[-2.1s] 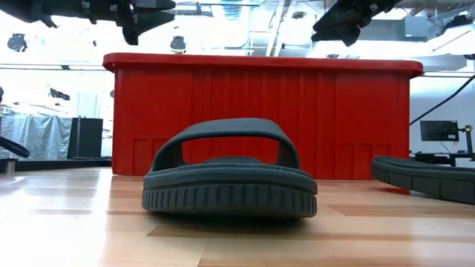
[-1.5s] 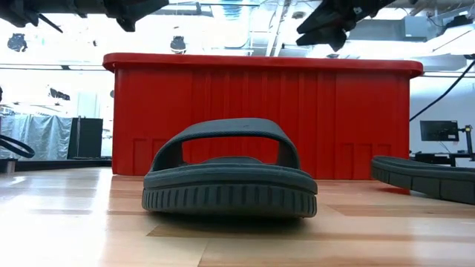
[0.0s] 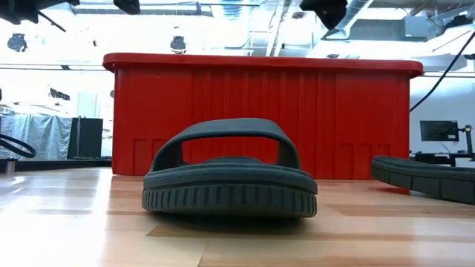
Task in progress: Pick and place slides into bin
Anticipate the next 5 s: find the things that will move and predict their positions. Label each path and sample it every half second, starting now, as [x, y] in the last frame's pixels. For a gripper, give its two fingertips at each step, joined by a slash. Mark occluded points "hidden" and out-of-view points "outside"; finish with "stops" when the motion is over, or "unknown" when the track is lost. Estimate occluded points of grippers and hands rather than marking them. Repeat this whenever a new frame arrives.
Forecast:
black slide sandal: [230, 169] [230, 169] [230, 169] [230, 169] [230, 169] [230, 169] [230, 169] [231, 170] [237, 174] [233, 128] [228, 83]
robot's left gripper: outside outside outside [213, 10]/outside [208, 14]/outside [256, 55]/[252, 6] [207, 107]/[191, 82] [181, 170]/[151, 166] [200, 229]/[180, 254] [192, 249]/[191, 251] [196, 71]/[196, 71]
robot's right gripper: [307, 5]/[305, 9] [331, 30]/[327, 34] [366, 44]/[362, 48] [413, 2]/[407, 8] outside outside/[449, 4] [462, 1]/[452, 8] stops

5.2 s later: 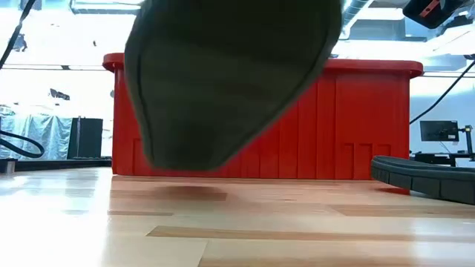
black slide sandal: [226, 65] [247, 40] [267, 16] hidden [295, 18] [281, 49] hidden hidden hidden hidden hidden
robot's left gripper: outside outside outside outside outside [285, 27]/[285, 27] [284, 74]/[284, 74] [283, 89]/[283, 90] stops
robot's right gripper: [463, 3]/[454, 10] [464, 5]/[455, 12] [467, 10]/[458, 17] [467, 10]/[458, 17] [458, 18]/[450, 24] [445, 23]/[438, 28] [440, 23]/[433, 28] [431, 27]/[426, 32] stops

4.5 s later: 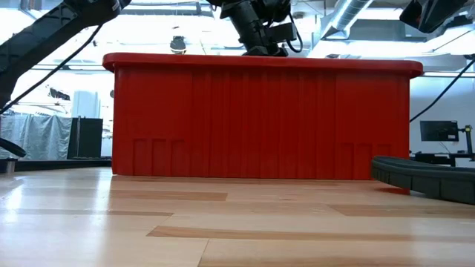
robot's right gripper: [431, 27]/[425, 31] [431, 27]/[426, 31] [431, 27]/[426, 31] [431, 27]/[426, 31] [431, 27]/[426, 32] [431, 27]/[426, 32] [432, 27]/[426, 32] [432, 27]/[426, 32] [432, 27]/[426, 32] [419, 38]/[415, 42] [384, 45]/[384, 46]

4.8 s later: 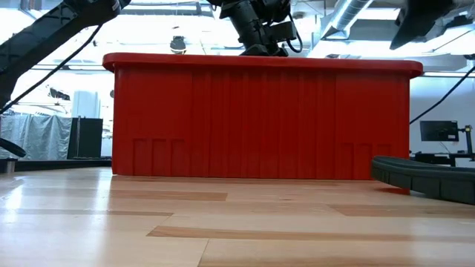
robot's left gripper: [282, 90]/[282, 90] [282, 90]/[282, 90] [281, 90]/[281, 90] [281, 90]/[281, 90] [282, 89]/[282, 89] [280, 106]/[280, 106] [282, 108]/[282, 108] [287, 105]/[287, 105] [287, 105]/[287, 105] [289, 104]/[289, 104] [287, 109]/[287, 109]
robot's right gripper: [394, 49]/[392, 51] [374, 25]/[374, 27] [370, 28]/[371, 29] [370, 28]/[371, 30] [370, 28]/[371, 30] [370, 28]/[371, 30] [371, 28]/[372, 30] stops

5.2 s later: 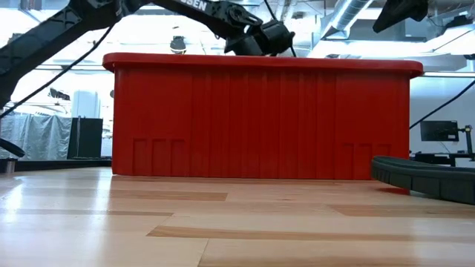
robot's left gripper: [288, 120]/[288, 120] [287, 123]/[287, 123] [287, 123]/[287, 123] [288, 122]/[286, 123] [287, 122]/[285, 124] [277, 121]/[275, 126] [274, 94]/[271, 97] outside outside outside outside
robot's right gripper: [374, 30]/[375, 32] [375, 31]/[376, 33] [375, 31]/[376, 33] [375, 31]/[376, 33] [376, 31]/[376, 33] [376, 31]/[376, 33] [380, 34]/[380, 35] [385, 33]/[384, 35] [395, 19]/[394, 21] [434, 13]/[430, 17] outside/[474, 44]

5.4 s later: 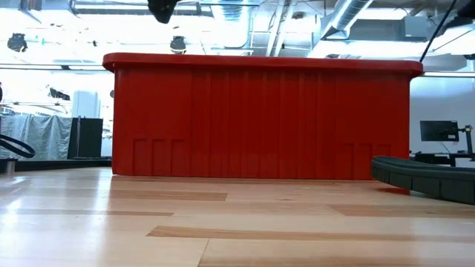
black slide sandal: [439, 180] [439, 180] [439, 180] [439, 180] [439, 180] [439, 180] [441, 168] [444, 165] [446, 145] [443, 80] [435, 31]
robot's left gripper: outside [189, 10]/outside outside [200, 11]/outside [187, 42]/[191, 33] stops

